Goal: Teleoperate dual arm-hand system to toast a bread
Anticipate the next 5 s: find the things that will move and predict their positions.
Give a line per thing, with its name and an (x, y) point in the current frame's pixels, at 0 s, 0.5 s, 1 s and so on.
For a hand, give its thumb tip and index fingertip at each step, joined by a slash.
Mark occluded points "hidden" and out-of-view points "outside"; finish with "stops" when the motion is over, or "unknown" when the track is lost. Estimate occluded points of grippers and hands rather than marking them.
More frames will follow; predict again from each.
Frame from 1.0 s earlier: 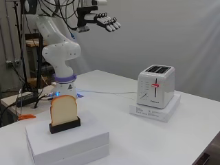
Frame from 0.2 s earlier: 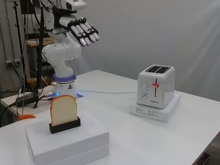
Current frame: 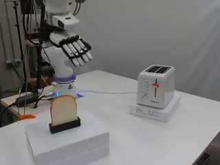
slice of bread: (64, 112) (64, 112) (64, 112) (67, 102) (103, 69) (148, 44) (153, 51) (159, 58) (161, 68) (162, 72) (162, 72)
five-fingered robot hand: (89, 48)/(91, 58) (87, 47)/(91, 56) (73, 94)/(70, 107) (61, 92)/(61, 100) (97, 61)/(100, 64) (141, 42)/(147, 42) (147, 48)/(155, 49) (153, 55)/(164, 57) (153, 42)/(169, 49) (149, 30)/(167, 32) (152, 64)/(165, 68)

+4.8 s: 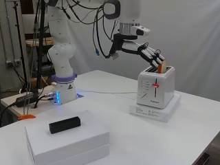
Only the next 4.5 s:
slice of bread: (162, 72) (162, 72) (162, 72) (162, 72) (163, 71) (162, 70) (162, 71) (163, 75) (163, 79) (163, 79)
red toaster lever: (155, 85) (155, 85) (155, 85) (155, 85) hidden hidden hidden hidden hidden (156, 92)
five-fingered robot hand: (152, 60)/(164, 63) (153, 70)/(166, 75) (155, 80)/(167, 87) (156, 89)/(169, 98) (157, 85)/(170, 93) (156, 84)/(169, 91) (156, 84)/(170, 93) (157, 92)/(172, 106) (157, 76)/(172, 87) (159, 45)/(173, 46)

